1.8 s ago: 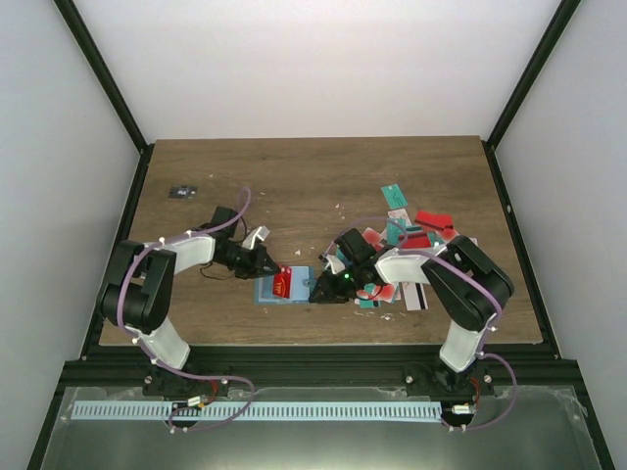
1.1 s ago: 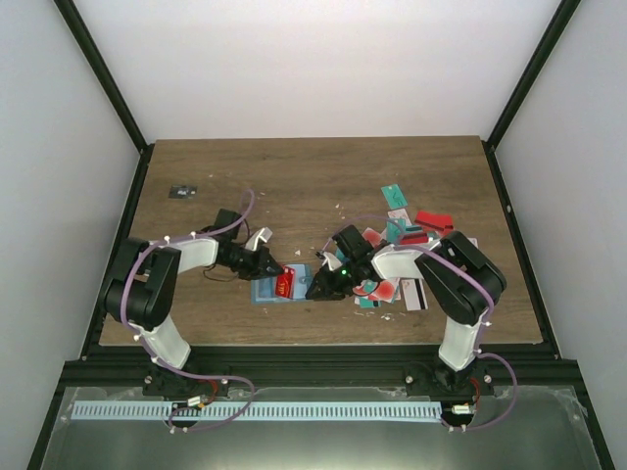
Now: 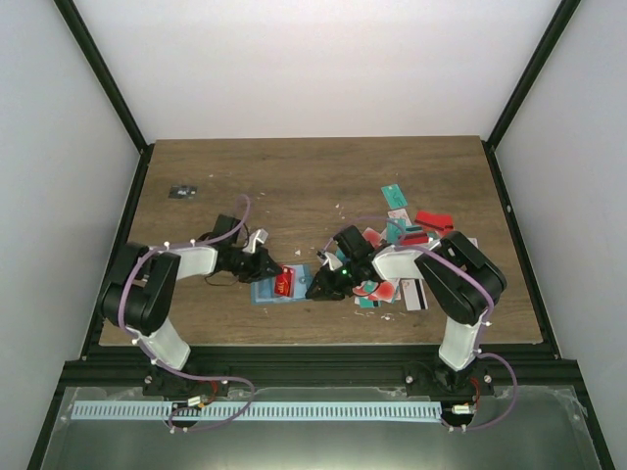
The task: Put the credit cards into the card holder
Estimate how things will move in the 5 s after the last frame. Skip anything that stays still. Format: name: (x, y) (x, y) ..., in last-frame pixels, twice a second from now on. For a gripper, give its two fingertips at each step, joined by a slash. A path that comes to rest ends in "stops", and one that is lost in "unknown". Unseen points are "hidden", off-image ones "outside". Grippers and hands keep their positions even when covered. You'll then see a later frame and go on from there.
robot's left gripper: (281, 271)/(282, 271) (284, 271)/(284, 271) (283, 268)/(283, 267) (289, 269)/(289, 269) (287, 273)/(290, 271) (275, 274)/(284, 269) (275, 279)/(276, 278) (277, 288)/(278, 287) (282, 285)/(282, 285) stops
robot's right gripper: (307, 296)/(313, 298) (307, 296)/(312, 298) (306, 296)/(312, 298) (306, 295)/(311, 297) (306, 293)/(312, 295) (309, 289)/(315, 291) (290, 282)/(298, 284) (297, 270)/(305, 272) (299, 270)/(307, 273) (298, 274)/(307, 276) (294, 273)/(301, 275)

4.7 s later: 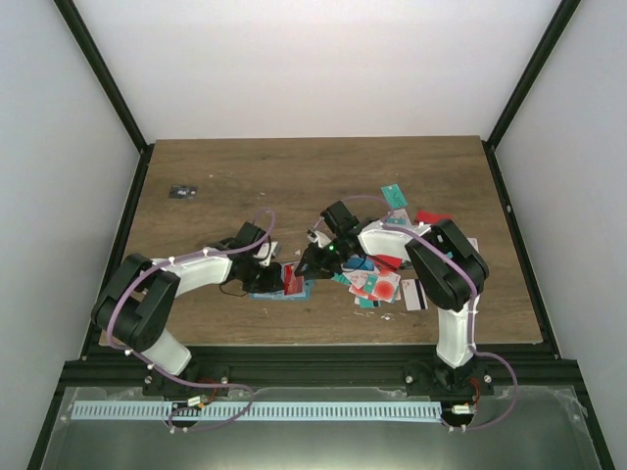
red VIP card: (293, 279) (293, 279) (293, 278) (289, 278) (278, 279) stops
white card with red circles: (386, 287) (386, 287) (386, 287) (386, 287) (386, 287) (386, 287) (386, 287) (386, 287) (386, 287) (384, 293) (382, 301)
robot's left gripper: (283, 286)/(283, 286) (283, 284)/(283, 284) (277, 267)/(280, 266) (258, 260)/(263, 260) (243, 246)/(252, 244) (293, 261)/(301, 260) (337, 264)/(346, 264) (337, 265)/(346, 266) (329, 275)/(338, 276) (328, 275)/(338, 276) (336, 281)/(347, 282)
robot's right gripper: (296, 274)/(305, 276) (291, 272)/(299, 275) (291, 273)/(299, 276) (283, 271)/(291, 275) (251, 259)/(261, 262) (343, 268)/(364, 276) (372, 278)/(406, 291) (373, 273)/(405, 284) (379, 277)/(398, 283) (376, 280)/(394, 288) (371, 284)/(398, 297)

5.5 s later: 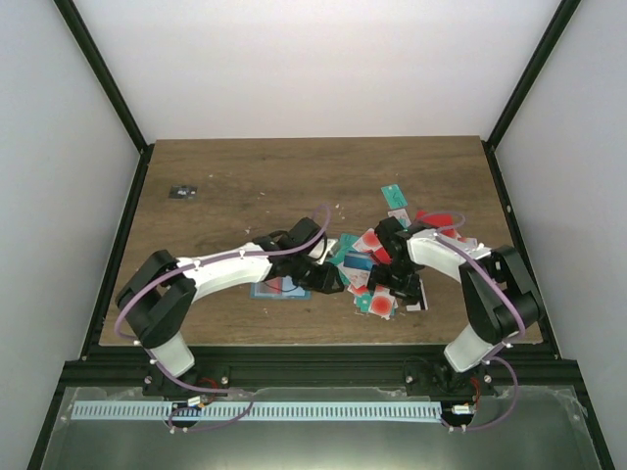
white card with red circles: (382, 301) (384, 303) (384, 303) (384, 303) (383, 303) (383, 304) (383, 301) (376, 292) (366, 286) (362, 284) (356, 281)
robot's left gripper: (332, 287)/(342, 289) (321, 297)/(331, 299) (328, 297)/(338, 299) (336, 300)/(346, 302) (330, 305)/(340, 307) (325, 309)/(336, 311) (335, 305)/(345, 307) (341, 298)/(354, 300) (347, 285)/(359, 286) (357, 284)/(359, 285) (354, 280)/(355, 280)
robot's right gripper: (373, 294)/(402, 303) (377, 296)/(397, 303) (377, 295)/(396, 301) (371, 293)/(403, 303) (373, 295)/(396, 302) (375, 294)/(393, 300) (377, 293)/(395, 299) (368, 276)/(385, 283) (359, 272)/(375, 281) (354, 270)/(371, 280) (351, 266)/(374, 279)

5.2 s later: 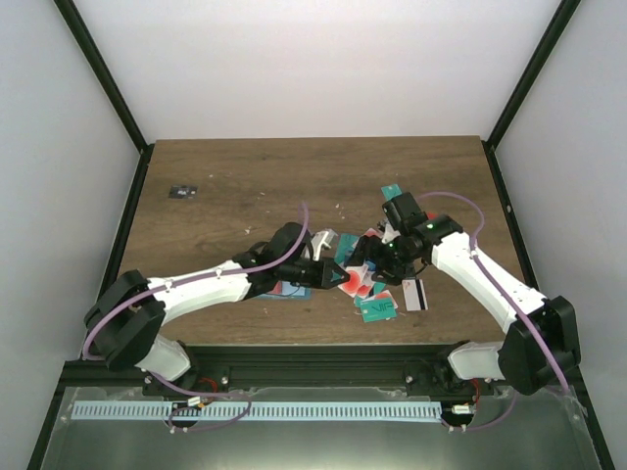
white card with red circles: (354, 279) (314, 254) (286, 265) (275, 273) (275, 275) (275, 278) (279, 279) (280, 274) (281, 276) (285, 277) (287, 277)
robot's left gripper: (348, 277)/(348, 277) (310, 257)/(310, 257) (275, 270)/(275, 269) (273, 275)/(274, 275) (274, 277)/(274, 276) (272, 281)/(272, 280) (276, 281)/(276, 281) (278, 276)/(278, 276) (279, 278)/(279, 277) stops
robot's right gripper: (348, 263)/(373, 278) (343, 260)/(374, 277) (332, 266)/(359, 282) (327, 270)/(351, 283) (325, 272)/(348, 285) (324, 274)/(346, 288) (318, 276)/(338, 287) (315, 277)/(332, 286) stops

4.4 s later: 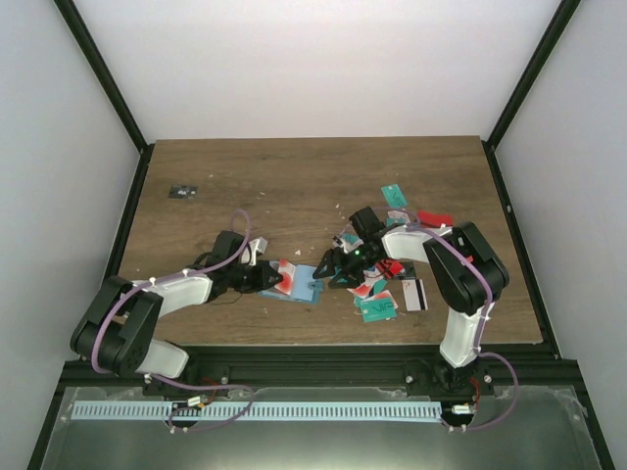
white card with red circles: (285, 277) (287, 277) (289, 277) (294, 279) (302, 280) stops
robot's left gripper: (282, 278)/(282, 278) (282, 278)/(283, 277) (287, 279)/(287, 279) (291, 280)/(292, 280) (299, 283)/(300, 283) (299, 285)/(308, 282) (278, 276)/(301, 272) (257, 284)/(281, 278) (261, 283)/(282, 277) (268, 279)/(284, 275) (271, 275)/(284, 270)
robot's right gripper: (314, 277)/(329, 286) (314, 277)/(329, 286) (313, 277)/(329, 286) (312, 277)/(327, 286) (311, 276)/(326, 285) (310, 275)/(325, 284) (316, 275)/(334, 282) (314, 282)/(335, 287) (312, 279)/(333, 276) (327, 281)/(334, 279) (326, 281)/(328, 281)

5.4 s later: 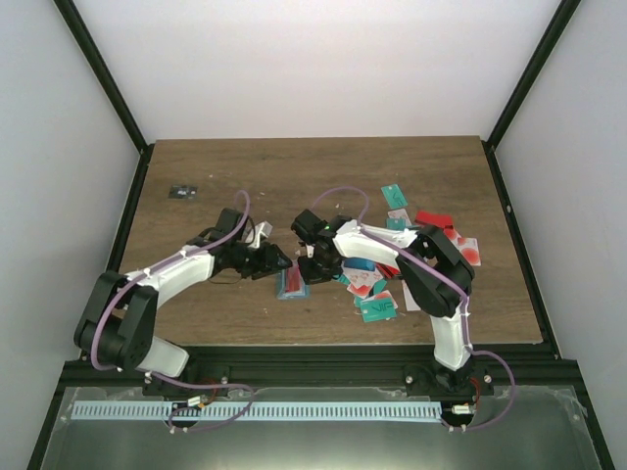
robot's left gripper: (280, 269)/(292, 264) (291, 274)/(295, 273) (289, 274)/(289, 274) (291, 274)/(292, 274) (292, 274)/(292, 274) stops
robot's right gripper: (311, 282)/(312, 282) (308, 282)/(309, 282) (308, 279)/(309, 279) (299, 279)/(304, 279) (293, 280)/(305, 279) (291, 280)/(304, 279) (287, 280)/(301, 280) (296, 246)/(303, 246) (305, 266)/(308, 266) (303, 272)/(305, 272) (302, 276)/(304, 277)

